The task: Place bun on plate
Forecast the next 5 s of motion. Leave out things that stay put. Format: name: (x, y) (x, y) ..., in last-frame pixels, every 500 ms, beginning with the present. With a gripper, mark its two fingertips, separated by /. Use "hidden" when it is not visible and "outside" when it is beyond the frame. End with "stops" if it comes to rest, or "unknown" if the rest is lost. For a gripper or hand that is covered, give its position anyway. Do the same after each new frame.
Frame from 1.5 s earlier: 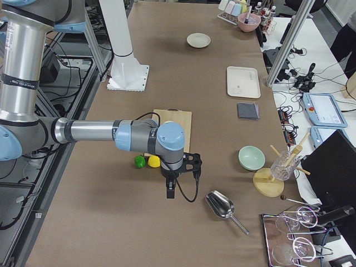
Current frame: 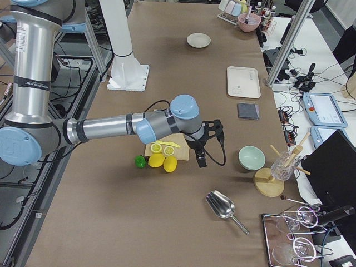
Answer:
round cream plate: (199, 40) (199, 40) (199, 40) (199, 40) (198, 40) (197, 40) (201, 40) (204, 44) (198, 57) (192, 70) (188, 79)
robot's left gripper: (212, 1)/(209, 5) (208, 16)/(206, 20) (204, 28)/(203, 32) (201, 32)/(199, 34) (199, 33)/(198, 35) (198, 34)/(198, 35) (199, 34)/(199, 34) (202, 41)/(203, 41) (196, 59)/(196, 59) (186, 69)/(186, 69) (184, 69)/(184, 70)
robot's right gripper: (201, 147)/(204, 165) (202, 137)/(204, 153) (202, 134)/(205, 150) (202, 133)/(205, 149) (202, 133)/(205, 149) (202, 133)/(205, 149) (202, 133)/(205, 149) (202, 132)/(205, 148) (202, 132)/(205, 148) (201, 131)/(203, 148) (199, 127)/(201, 143)

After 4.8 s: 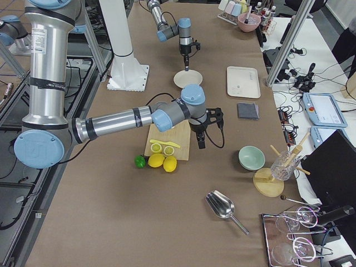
small pale bun: hidden hidden hidden (169, 125) (169, 125) (169, 125) (169, 125) (169, 125) (169, 125) (171, 122) (178, 108)
robot's left gripper: (183, 71)/(183, 71) (192, 57)/(193, 60) (207, 25)/(208, 29) outside/(214, 5) outside/(209, 2) outside/(209, 3) stops
robot's right gripper: (200, 130)/(202, 146) (197, 118)/(197, 132) (188, 108)/(187, 120) (179, 106)/(179, 118) (173, 112)/(174, 124) (170, 122)/(172, 134) (170, 121)/(171, 133) (168, 119)/(170, 131) (168, 122)/(169, 132) (169, 124)/(169, 126) (180, 105)/(180, 106)

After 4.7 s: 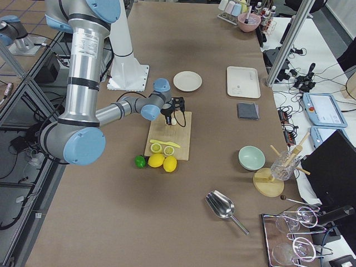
small pale bun: (171, 121) (181, 99) (191, 79) (188, 80) (186, 82) (185, 85) stops
robot's left gripper: outside/(207, 4) outside/(207, 4) (207, 0)/(206, 5) (207, 1)/(206, 6) (206, 1)/(206, 6) outside/(205, 5) outside outside stops
robot's right gripper: (172, 119)/(172, 121) (184, 95)/(185, 96) (192, 81)/(191, 82) (188, 77)/(188, 82) (188, 73)/(187, 81) (190, 69)/(190, 78) (197, 72)/(198, 82) (211, 81)/(213, 91) (211, 111)/(214, 125) (196, 147)/(198, 164) (186, 162)/(189, 181)

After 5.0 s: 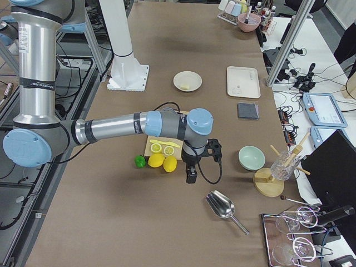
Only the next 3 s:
robot's right gripper: (186, 162)/(189, 180) (179, 169)/(181, 189) (172, 178)/(171, 199) (173, 177)/(172, 198) (174, 176)/(174, 196) (174, 175)/(174, 195) (175, 172)/(175, 192)

